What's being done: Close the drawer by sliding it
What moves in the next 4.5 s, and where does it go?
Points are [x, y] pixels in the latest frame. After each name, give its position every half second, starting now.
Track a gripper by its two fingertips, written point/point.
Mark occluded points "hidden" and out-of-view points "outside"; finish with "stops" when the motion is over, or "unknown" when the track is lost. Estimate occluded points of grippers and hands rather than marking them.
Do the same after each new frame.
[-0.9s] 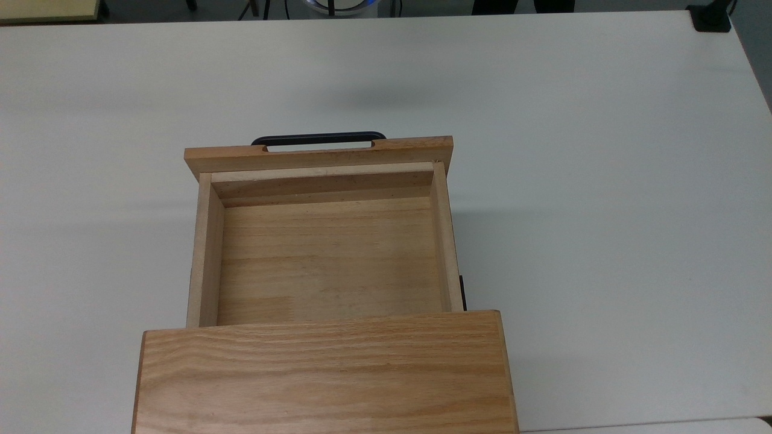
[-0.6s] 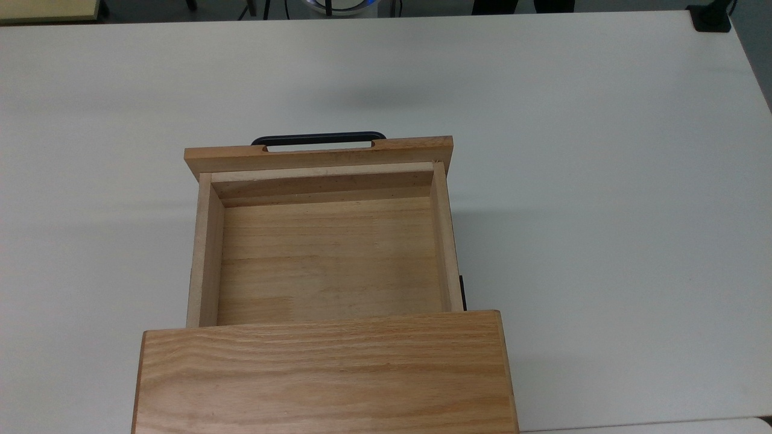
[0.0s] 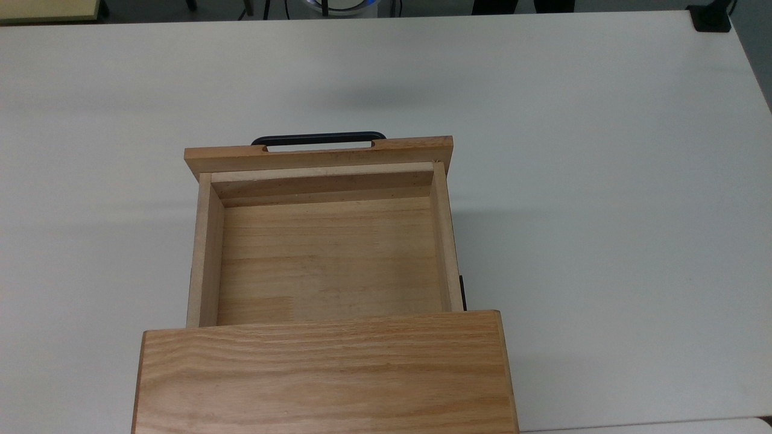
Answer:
wooden drawer with black handle: [324, 244] [324, 244] [324, 244] [324, 244] [324, 245] [326, 289] [327, 348] [328, 403] [328, 418] [328, 418]
gripper: [256, 17]/[323, 17] [279, 31]/[306, 31] [296, 63]/[299, 63] [308, 121]/[311, 120] [334, 159]/[337, 159] [336, 197]/[339, 197] [330, 257]/[333, 257] [320, 295]/[323, 294] [310, 303]/[313, 303] [317, 284]/[320, 284]

